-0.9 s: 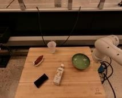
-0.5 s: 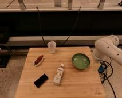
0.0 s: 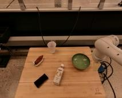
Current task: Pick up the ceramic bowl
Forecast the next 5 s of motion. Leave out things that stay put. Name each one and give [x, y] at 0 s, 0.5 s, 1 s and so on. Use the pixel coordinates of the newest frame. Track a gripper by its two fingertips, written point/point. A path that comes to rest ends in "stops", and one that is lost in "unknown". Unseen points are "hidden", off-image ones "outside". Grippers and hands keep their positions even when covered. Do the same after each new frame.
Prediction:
robot's right gripper: [94, 71]/[91, 57] [94, 71]/[91, 57] [93, 70]/[89, 57] [92, 70]/[87, 57] [91, 71]/[86, 59] [90, 72]/[85, 60] [90, 74]/[84, 62] [89, 75]/[83, 63] [89, 75]/[83, 64] [88, 74]/[84, 66] [86, 70]/[85, 68]

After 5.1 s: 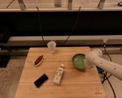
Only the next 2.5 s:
green ceramic bowl: [81, 62] [81, 61] [82, 60] [81, 59] [81, 59] [81, 58]
robot's right gripper: [86, 69]/[85, 68] [86, 67]/[86, 66] [86, 66]/[86, 65] [86, 64]/[86, 63] stops

